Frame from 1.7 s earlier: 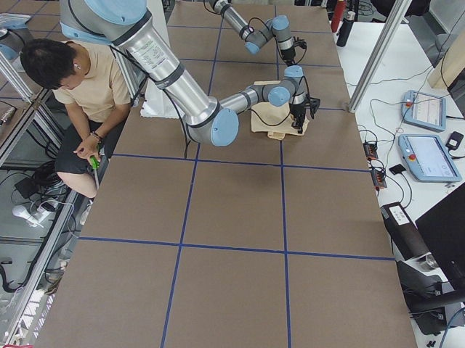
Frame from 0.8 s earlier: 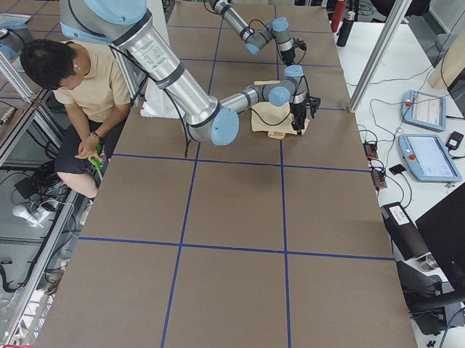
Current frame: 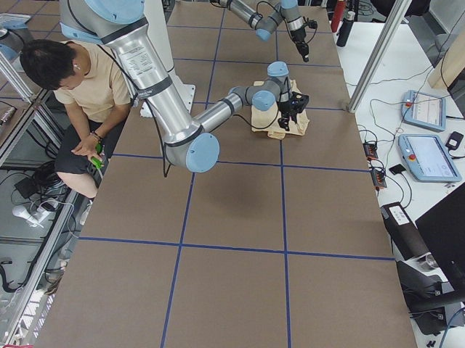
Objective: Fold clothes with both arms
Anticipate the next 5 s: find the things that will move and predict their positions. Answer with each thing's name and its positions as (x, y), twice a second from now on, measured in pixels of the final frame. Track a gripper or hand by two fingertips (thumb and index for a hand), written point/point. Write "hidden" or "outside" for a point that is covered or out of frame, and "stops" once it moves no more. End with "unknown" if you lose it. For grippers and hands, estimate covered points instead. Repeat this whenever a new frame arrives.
pale yellow shirt: (279, 109) (279, 109) (279, 109) (279, 109) (279, 109) (271, 109) (242, 115) (238, 116) stops
robot's left gripper: (306, 62)/(307, 63) (305, 58)/(306, 59) (305, 58)/(306, 58) (304, 57)/(306, 58) (305, 56)/(306, 57) (304, 56)/(306, 56) (297, 57)/(298, 57) (279, 56)/(281, 56) (255, 65)/(259, 66) (246, 78)/(249, 80) (243, 82)/(245, 85)
robot's right gripper: (292, 122)/(286, 131) (271, 121)/(263, 130) (262, 124)/(255, 132) (258, 127)/(254, 132) (256, 128)/(256, 128) (244, 121)/(244, 122) (204, 113)/(203, 113) (183, 108)/(177, 113) (212, 98)/(200, 108) (251, 103)/(240, 114) (261, 109)/(250, 121)

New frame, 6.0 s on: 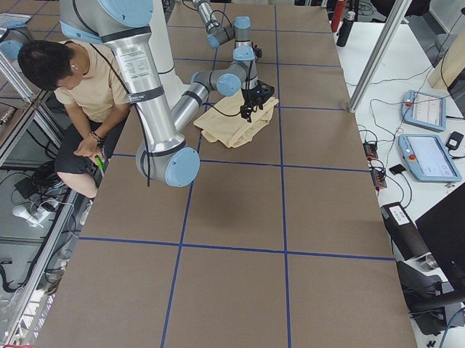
pale yellow shirt: (238, 117) (238, 117) (238, 117) (239, 116) (247, 111) (255, 107) (260, 106) stops
robot's left gripper: (243, 82)/(245, 86) (243, 85)/(245, 88) (243, 86)/(244, 89) (243, 88)/(243, 89) (258, 83)/(258, 83) (290, 85)/(290, 85) (297, 79)/(299, 81) (289, 72)/(291, 75) stops
robot's right gripper: (261, 110)/(250, 122) (260, 111)/(250, 123) (260, 112)/(249, 123) (260, 113)/(249, 125) (260, 114)/(249, 125) (260, 114)/(249, 126) (252, 112)/(242, 123) (243, 111)/(232, 122) (236, 112)/(224, 122) (235, 113)/(224, 123) (234, 116)/(225, 122)

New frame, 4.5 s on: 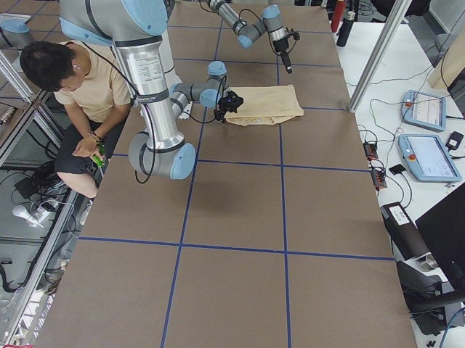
pale yellow shirt: (262, 105) (263, 105) (263, 105) (262, 105) (259, 106) (256, 106) stops
robot's left gripper: (289, 72)/(290, 74) (289, 72)/(290, 74) (289, 72)/(291, 74) (289, 72)/(291, 74) (284, 70)/(286, 71) (248, 74)/(252, 74) (220, 83)/(225, 85) (216, 87)/(221, 89) (216, 88)/(220, 90) stops
robot's right gripper: (235, 113)/(224, 123) (234, 116)/(225, 123) (233, 117)/(227, 122) (231, 118)/(230, 119) (230, 115)/(230, 115) (221, 114)/(220, 114) stops

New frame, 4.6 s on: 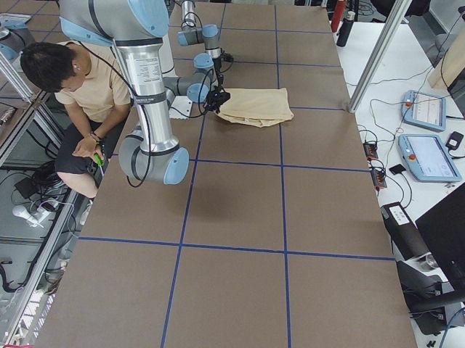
pale yellow shirt: (254, 107) (252, 106) (249, 106) (251, 106) (259, 105) (265, 106) (271, 108) stops
hand on the right: (77, 149)/(73, 154) (77, 150)/(73, 154) (78, 150)/(74, 155) (77, 149)/(73, 154) (75, 148)/(71, 152) (71, 139)/(70, 144) (67, 128)/(69, 134) (66, 118)/(67, 124) (66, 109)/(64, 113) (65, 103)/(62, 106) outside
robot's left gripper: (217, 90)/(220, 92) (219, 89)/(219, 89) (215, 82)/(216, 82) (231, 72)/(231, 72) (259, 74)/(259, 74) (273, 83)/(273, 83) (285, 82)/(288, 84) (288, 74)/(294, 77) (288, 57)/(289, 61) (286, 26)/(281, 31) (289, 4)/(282, 11)
robot's right gripper: (218, 112)/(218, 113) (218, 112)/(217, 113) (216, 111)/(215, 111) (229, 105)/(228, 105) (262, 104)/(261, 105) (276, 110)/(276, 111) (294, 115)/(291, 117) (305, 108)/(296, 117) (310, 116)/(302, 129) (314, 156)/(314, 173) (310, 181)/(312, 201)

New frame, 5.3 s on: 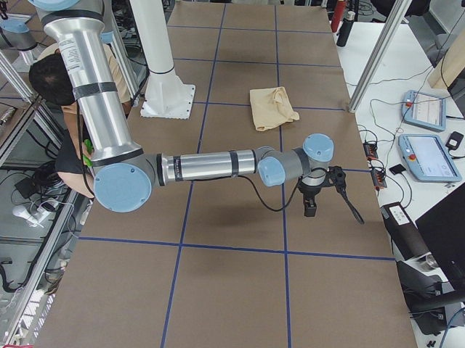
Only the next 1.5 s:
robot's right gripper: (304, 192)/(308, 214) (298, 188)/(302, 210) (294, 181)/(299, 203) (293, 176)/(298, 198)

